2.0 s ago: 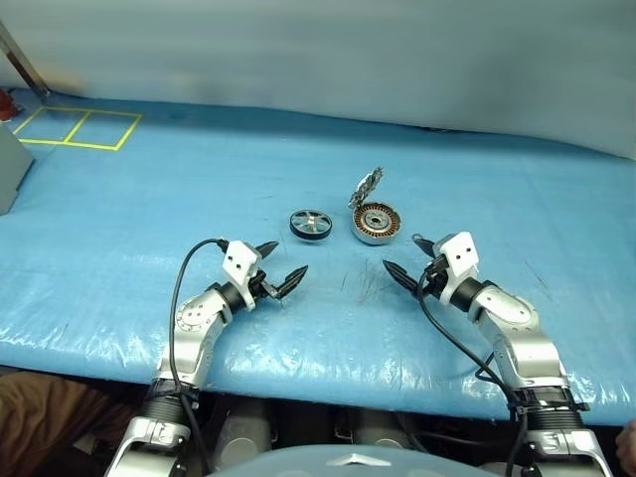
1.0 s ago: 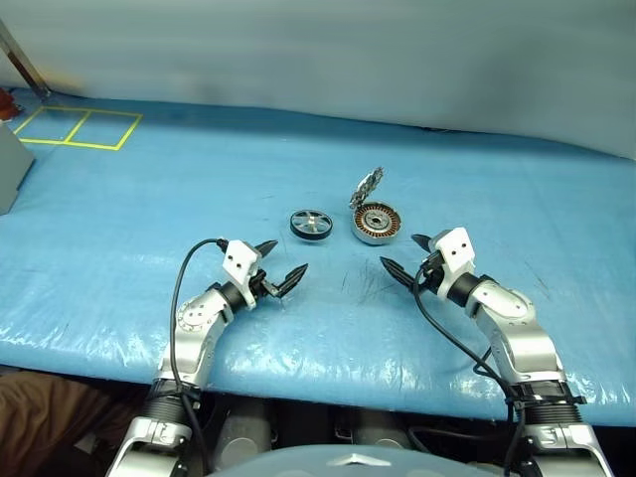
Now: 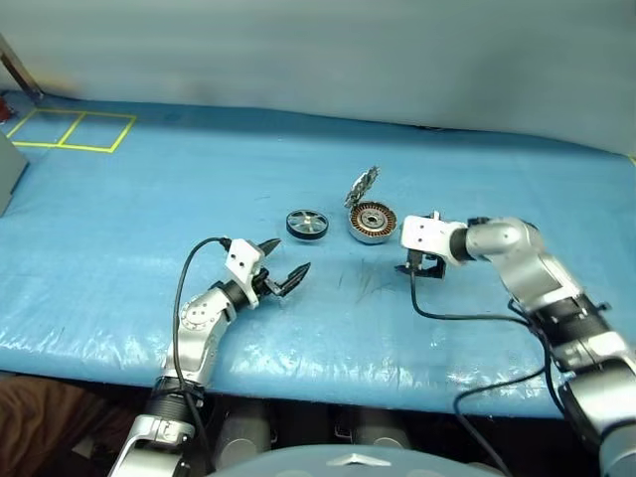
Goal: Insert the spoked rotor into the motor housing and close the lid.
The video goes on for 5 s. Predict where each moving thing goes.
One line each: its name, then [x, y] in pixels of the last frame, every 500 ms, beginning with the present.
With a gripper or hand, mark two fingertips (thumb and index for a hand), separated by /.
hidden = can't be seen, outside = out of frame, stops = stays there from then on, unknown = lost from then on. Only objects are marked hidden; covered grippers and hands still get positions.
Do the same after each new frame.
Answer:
motor housing with copper coils: [373, 223] [376, 223] [372, 223] [377, 228] [363, 253] [344, 273] [324, 280] stops
round silver lid: [362, 187] [367, 188] [362, 187] [372, 193] [375, 216] [366, 241] [315, 236] [323, 240] stops
left gripper: [281, 240]/[311, 262] [279, 247]/[310, 269] [278, 248]/[309, 271] [278, 248]/[309, 270] [277, 247]/[308, 269] [270, 260]/[298, 288] [274, 260]/[299, 292] [275, 260]/[300, 293] [277, 261]/[302, 293] stops
right gripper: [395, 268]/[409, 232] [380, 254]/[389, 218] [376, 256]/[384, 217] [377, 251]/[380, 212] [357, 276]/[375, 240] [324, 295]/[356, 261] [292, 309]/[335, 261] [325, 275]/[356, 259] [375, 259]/[395, 248] [408, 236]/[416, 235] [366, 253]/[373, 247]
hand on the right: outside outside outside outside outside outside outside [568, 473]/[562, 457] [581, 451]/[575, 431] [573, 444]/[567, 426] [571, 456]/[564, 437]

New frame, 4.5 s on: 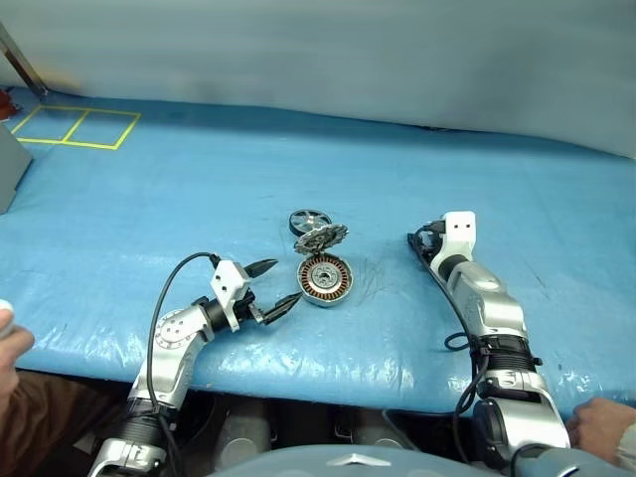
small black ring washer: hidden hidden [327, 266] [318, 277] [324, 275] [325, 275] [326, 275] [326, 275] hidden [326, 275] [326, 275]
right gripper: [408, 236]/[416, 235] [366, 253]/[373, 247] [324, 271]/[329, 260] [314, 281]/[317, 273] [320, 279]/[324, 270] [318, 280]/[325, 267] [314, 284]/[329, 260] [316, 275]/[324, 262] [312, 273]/[321, 260] [319, 278]/[327, 266] [320, 276]/[325, 267]
hand on the right: [573, 444]/[567, 426] [571, 456]/[564, 437] [568, 467]/[561, 447] [558, 457]/[552, 437] [555, 447]/[551, 429] [554, 442]/[549, 424] [552, 439]/[547, 420] [549, 437]/[544, 418] [549, 436]/[544, 417] [546, 428]/[541, 409] [542, 423]/[536, 405]

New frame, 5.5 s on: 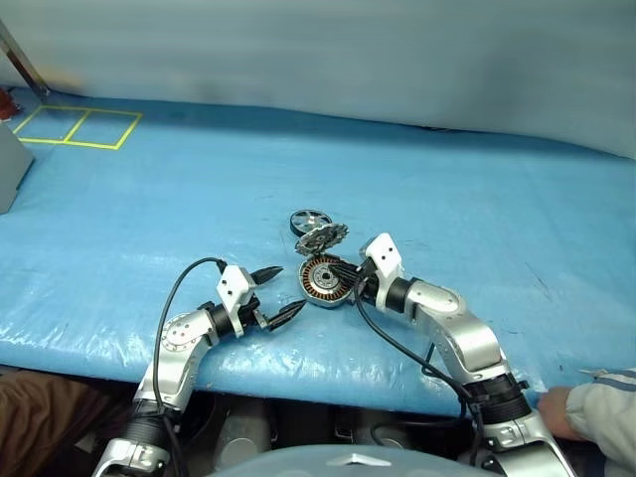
spoked rotor: [311, 225] [311, 225] [311, 225] [311, 225] [317, 226] [317, 226] [317, 226] [316, 225] [313, 226] [323, 231] [383, 237]
left gripper: [283, 267]/[307, 300] [282, 269]/[306, 301] [282, 269]/[306, 301] [282, 269]/[306, 301] [283, 270]/[307, 302] [284, 270]/[308, 302] [280, 262]/[305, 293] [271, 217]/[290, 246] [290, 196]/[298, 226] [283, 214]/[294, 242] [272, 230]/[287, 254]
right gripper: [328, 266]/[332, 262] [325, 263]/[329, 260] [323, 267]/[327, 264] [323, 269]/[327, 266] [330, 273]/[334, 269] [327, 280]/[331, 276] [329, 261]/[331, 257] [352, 258]/[354, 254] [361, 258]/[364, 254] [364, 258]/[367, 254] [368, 253]/[371, 249]
hand on the right: [544, 423]/[538, 405] [546, 425]/[540, 407] [545, 388]/[536, 373] [546, 358]/[535, 346] [552, 363]/[541, 350] [545, 355]/[528, 337] [588, 294]/[581, 309] [575, 270]/[553, 254] [361, 216]/[324, 217] [364, 225]/[335, 228] [402, 233]/[391, 247]

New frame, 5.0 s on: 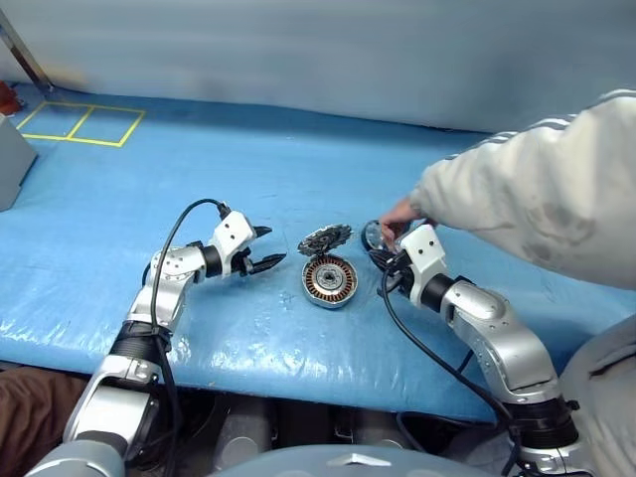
spoked rotor: [383, 237] [396, 292] [399, 293] [400, 293] [401, 293] [400, 295] [385, 287] [370, 279] [349, 270] [343, 274] [336, 275]
left gripper: [272, 230]/[287, 254] [278, 251]/[295, 274] [275, 262]/[292, 284] [275, 264]/[293, 286] [275, 265]/[293, 287] [275, 266]/[293, 288] [279, 268]/[296, 290] [283, 269]/[299, 292] stops
right gripper: [368, 253]/[371, 249] [382, 252]/[386, 248] [394, 282]/[404, 266] [394, 290]/[406, 271] [394, 299]/[408, 276] [395, 309]/[412, 283] [381, 298]/[396, 277] [367, 287]/[379, 270] [351, 278]/[358, 262] [343, 281]/[350, 265] [341, 284]/[349, 264]
hand on the right: [402, 233]/[391, 247] [476, 265]/[452, 241] outside outside outside outside outside outside outside outside outside

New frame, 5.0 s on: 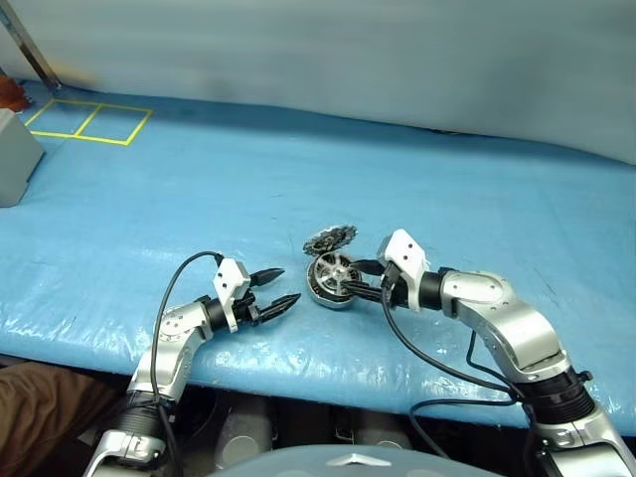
round silver lid: [330, 240] [330, 240] [330, 240] [328, 240] [329, 240] [328, 244] [333, 264] [332, 271] stops
right gripper: [341, 284]/[349, 264] [326, 284]/[350, 257] [333, 278]/[337, 274] [331, 284]/[334, 280] [349, 260]/[352, 256] [348, 215]/[351, 212] [322, 253]/[325, 248] [322, 270]/[327, 260] [321, 281]/[332, 263] [319, 281]/[337, 256] [315, 289]/[338, 256]
hand on the right: outside outside outside outside outside outside outside outside outside [599, 471]/[583, 453] [613, 454]/[583, 429]

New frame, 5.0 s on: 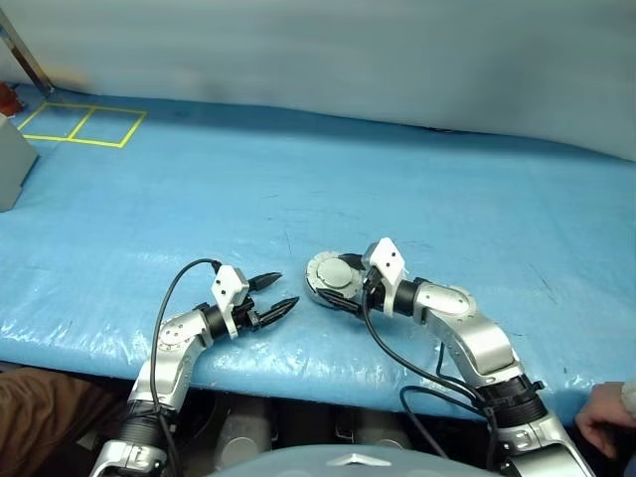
left gripper: [282, 274]/[300, 297] [282, 274]/[300, 297] [282, 273]/[300, 296] [282, 273]/[300, 296] [282, 273]/[300, 296] [283, 271]/[300, 292] [284, 257]/[297, 271] [308, 270]/[311, 272] [310, 267]/[313, 270] [317, 270]/[320, 273] [323, 272]/[326, 275]
hand on the right: [613, 454]/[583, 429] [588, 406]/[558, 390] [552, 379]/[530, 363] [545, 376]/[526, 360] [545, 376]/[525, 360] [545, 376]/[525, 360] [547, 378]/[526, 362] [549, 380]/[527, 364] [550, 381]/[529, 365] [550, 384]/[529, 368] [557, 392]/[535, 374]

